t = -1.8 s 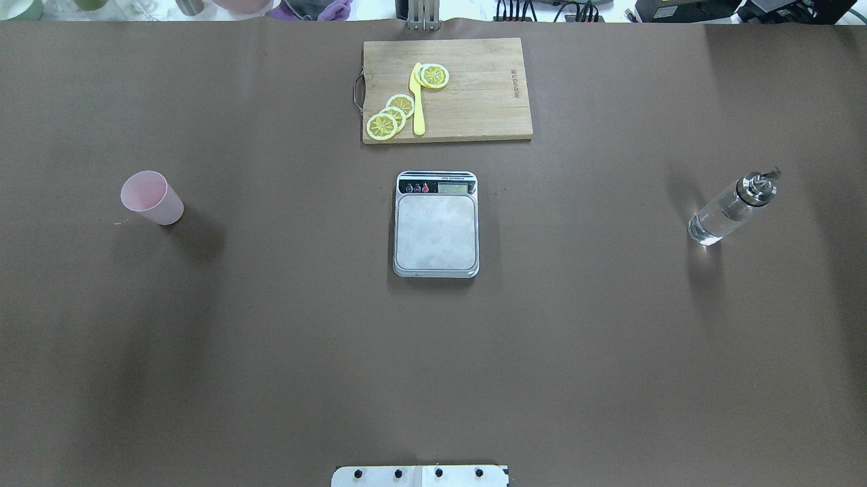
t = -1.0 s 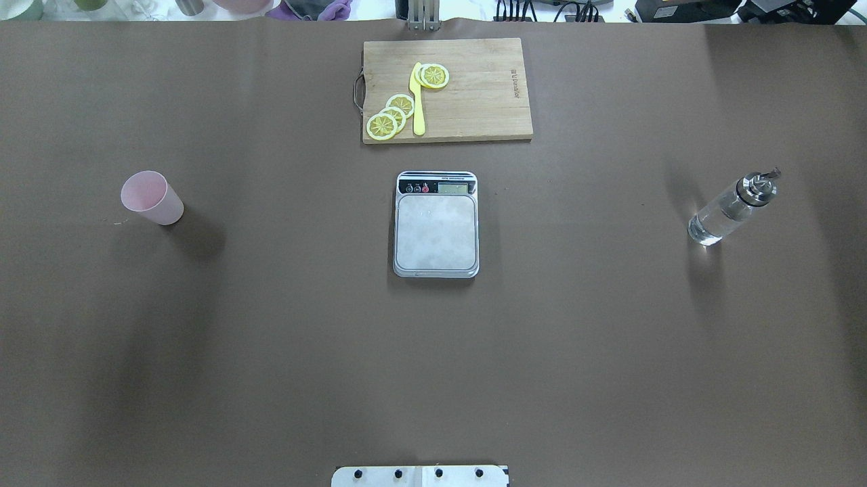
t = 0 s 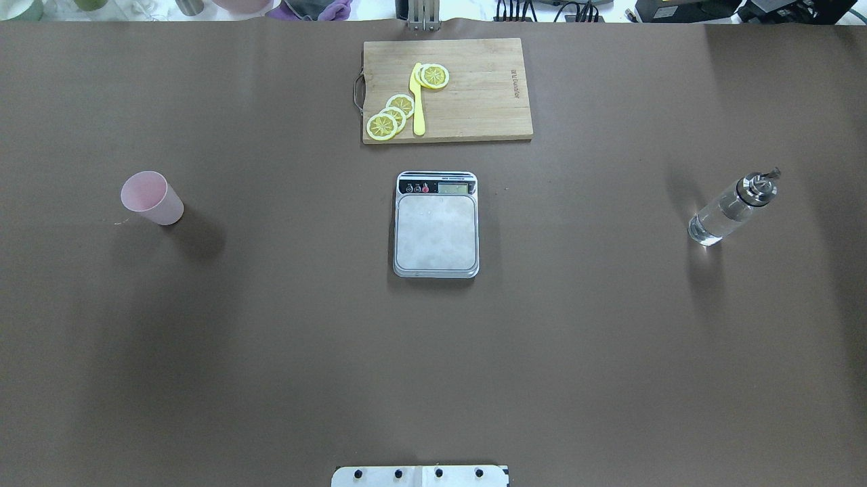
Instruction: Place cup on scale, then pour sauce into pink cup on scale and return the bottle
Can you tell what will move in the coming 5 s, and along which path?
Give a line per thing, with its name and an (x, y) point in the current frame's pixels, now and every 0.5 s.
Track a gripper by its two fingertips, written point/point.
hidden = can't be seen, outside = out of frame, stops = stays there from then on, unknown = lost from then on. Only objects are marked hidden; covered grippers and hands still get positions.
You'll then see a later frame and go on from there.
pink plastic cup: (152, 198) (152, 198) (152, 198) (152, 198) (152, 198) (152, 198) (152, 198) (157, 195) (169, 187) (182, 179) (219, 181)
robot's left gripper: outside outside (6, 161)/(62, 157) (44, 177)/(97, 173) (73, 182)/(123, 178) (87, 185)/(131, 181) (108, 197)/(146, 194) (120, 201)/(148, 199) (137, 199)/(138, 199) (152, 186)/(154, 186) (211, 188)/(213, 187)

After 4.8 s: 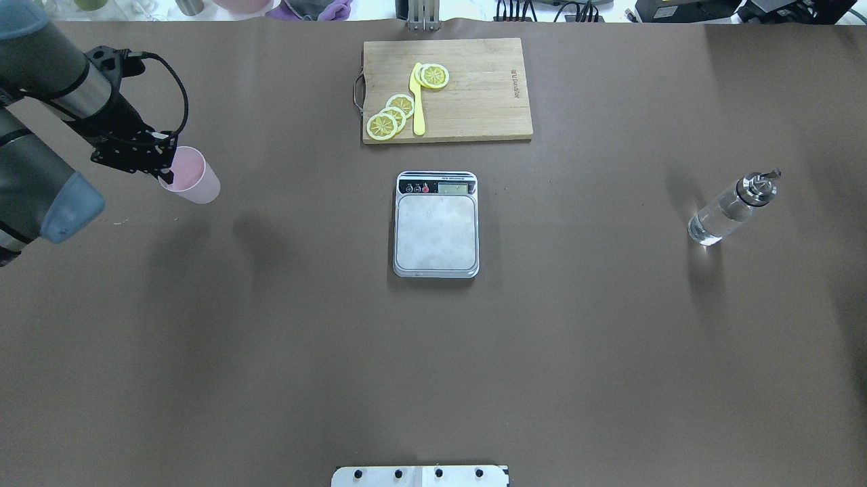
pink plastic cup: (190, 174) (272, 192) (350, 203) (395, 207) (415, 213) (420, 218) (415, 224) stops
robot's left gripper: (186, 182)/(187, 181) (260, 201)/(261, 201) (326, 208)/(327, 207) (377, 213)/(379, 212) (394, 219)/(396, 219) (397, 224)/(398, 223) (390, 229)/(406, 226) (371, 226)/(423, 214) (354, 212)/(407, 199) (317, 209)/(370, 195) (314, 212)/(365, 199)
robot's right gripper: outside (860, 224)/outside (810, 232)/(847, 219) (780, 241)/(813, 226) (751, 233)/(782, 215) (736, 228)/(766, 209) (726, 226)/(755, 206) (721, 221)/(752, 201) (714, 216)/(744, 195) (711, 212)/(740, 193) (708, 208)/(734, 191)

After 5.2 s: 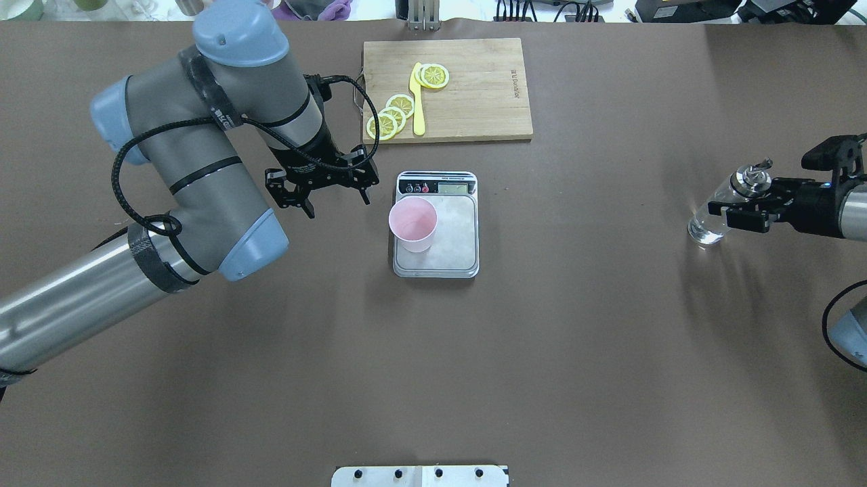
clear glass bottle with metal spout: (729, 204) (728, 205) (722, 207) (721, 200) (716, 188) (705, 166) (694, 146) (665, 137) (631, 140) (606, 155) (564, 179)
robot's left gripper: (315, 212)/(365, 200) (319, 212)/(369, 199) (306, 211)/(356, 198) (250, 188)/(304, 177) (209, 175)/(264, 167) (134, 160)/(190, 156) (32, 145)/(89, 147) outside outside outside outside
robot's right gripper: (707, 208)/(734, 191) (703, 209)/(729, 191) (702, 211)/(724, 196) (702, 211)/(724, 196) (694, 196)/(718, 178) (678, 171)/(704, 151) (664, 153)/(692, 130) (640, 142)/(669, 117) (609, 152)/(638, 126) (578, 174)/(605, 146) (542, 197)/(565, 165)

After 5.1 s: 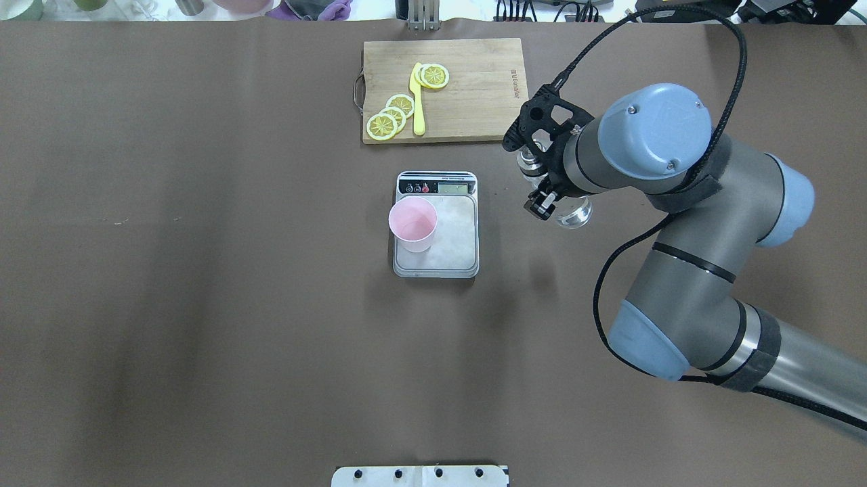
clear glass bottle with metal spout: (553, 185) (538, 194) (533, 201) (521, 207) hidden hidden hidden hidden hidden hidden (504, 233)
robot's right gripper: (536, 199)/(559, 167) (518, 210)/(541, 177) (517, 220)/(539, 187) (510, 222)/(532, 188) (498, 227)/(519, 194) (489, 233)/(509, 200) (487, 239)/(505, 205) (491, 242)/(509, 209) (496, 250)/(513, 215) stops

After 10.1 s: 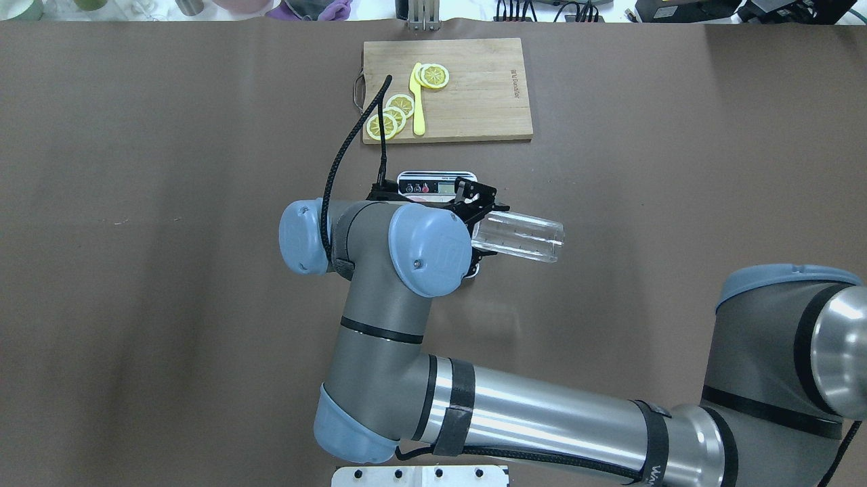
clear glass bottle with metal spout: (497, 231) (510, 222) (520, 207) hidden hidden (599, 153) (615, 145) (666, 140) (717, 142) (734, 145) (753, 143)
robot's right gripper: (493, 250)/(503, 211) (499, 242)/(512, 203) (510, 219)/(525, 182) (528, 189)/(546, 152) (543, 167)/(562, 131) (569, 170)/(590, 135) (594, 159)/(618, 125) (650, 153)/(677, 122) (690, 155)/(721, 128) (706, 160)/(736, 136) (724, 153)/(755, 130)

